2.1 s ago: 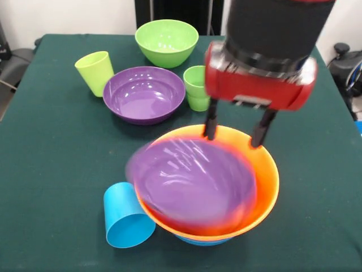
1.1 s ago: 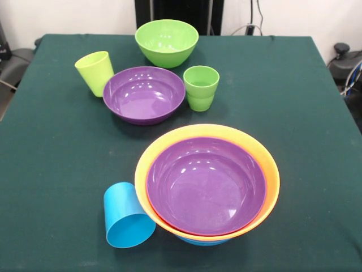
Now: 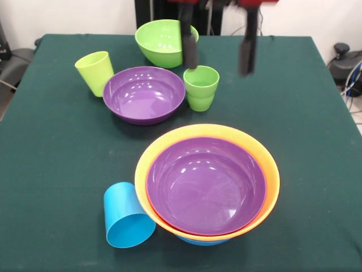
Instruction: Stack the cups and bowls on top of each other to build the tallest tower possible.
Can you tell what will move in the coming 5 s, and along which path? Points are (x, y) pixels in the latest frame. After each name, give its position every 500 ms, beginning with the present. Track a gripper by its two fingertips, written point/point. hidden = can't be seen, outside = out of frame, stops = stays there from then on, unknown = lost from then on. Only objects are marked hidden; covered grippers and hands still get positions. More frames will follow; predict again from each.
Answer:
gripper: (239, 79)/(198, 74) (210, 128)/(174, 123) (210, 135)/(177, 130) (201, 77)/(170, 73) (149, 27)/(121, 22) (127, 48)/(102, 43) (125, 64)/(102, 61) (129, 76)/(109, 73) (124, 85)/(105, 83) (115, 92)/(96, 92) (126, 98)/(108, 101)

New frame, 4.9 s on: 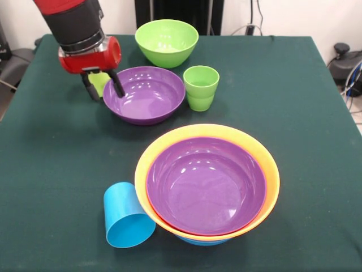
purple bowl: (144, 95) (143, 90) (137, 83) (132, 83) stops
lime yellow cup: (96, 73) (92, 74) (80, 76) (65, 75) (59, 79) (51, 84) (43, 91) (34, 100) (29, 105) stops
gripper: (120, 96)/(101, 98) (139, 102)/(121, 107) (149, 107)/(132, 113) (152, 107)/(135, 114) (134, 97)/(115, 104) (126, 88)/(105, 95) (132, 95)/(112, 103) (130, 106)/(110, 115) (120, 117)/(101, 124) (115, 109)/(95, 116) (116, 62)/(93, 69)

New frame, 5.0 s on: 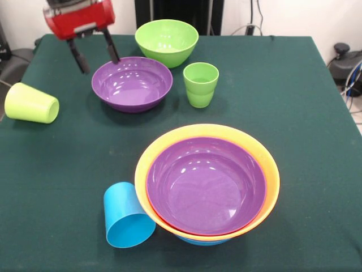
gripper: (116, 61)/(93, 69) (118, 45)/(96, 52) (119, 40)/(97, 47) (118, 51)/(97, 57) (129, 65)/(110, 72) (135, 76)/(118, 83) (132, 78)/(114, 85) (109, 72)/(90, 77) (94, 67)/(75, 72) (94, 69)/(75, 74) (100, 82)/(81, 87)

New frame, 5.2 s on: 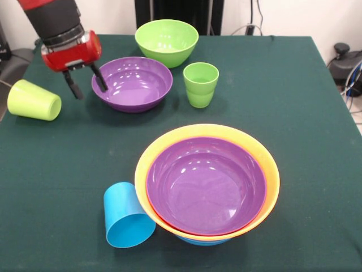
purple bowl: (132, 84) (123, 78) (143, 102) (145, 105) (147, 107) (152, 110) (152, 110) (152, 110) (152, 110) (153, 109) (154, 107)
gripper: (103, 89)/(84, 94) (111, 111)/(94, 117) (117, 116)/(117, 116) (119, 116)/(119, 116) (117, 115)/(117, 115) (111, 106)/(95, 111) (106, 102)/(86, 108) (106, 102)/(86, 108) (116, 101)/(97, 107) (132, 99)/(114, 106) (134, 102)/(115, 109)

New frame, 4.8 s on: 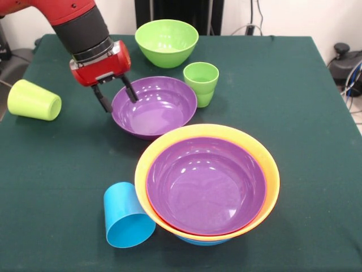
purple bowl: (154, 108) (154, 107) (154, 108) (154, 108) (154, 108) (154, 108) (154, 108) (158, 108) (159, 108) (158, 104) (168, 92)
gripper: (134, 102)/(115, 109) (134, 102)/(115, 109) (134, 102)/(115, 109) (125, 99)/(106, 106) (125, 100)/(106, 106) (134, 108)/(116, 115) (142, 120)/(125, 127) (133, 125)/(131, 126) (132, 124)/(132, 124) (120, 119)/(120, 119) (132, 101)/(132, 101)

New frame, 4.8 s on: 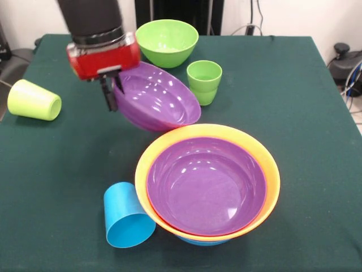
purple bowl: (157, 97) (184, 86) (170, 71) (163, 80) (214, 146) (247, 192) (244, 196) (217, 150) (198, 125) (197, 133) (202, 155)
gripper: (119, 110)/(119, 110) (143, 90)/(143, 90) (121, 73)/(121, 73) (101, 79)/(101, 79) (148, 147)/(148, 147) (197, 205)/(197, 205) (188, 210)/(188, 210) (166, 165)/(166, 165) (142, 134)/(142, 134) (142, 140)/(142, 140) (152, 169)/(152, 169)

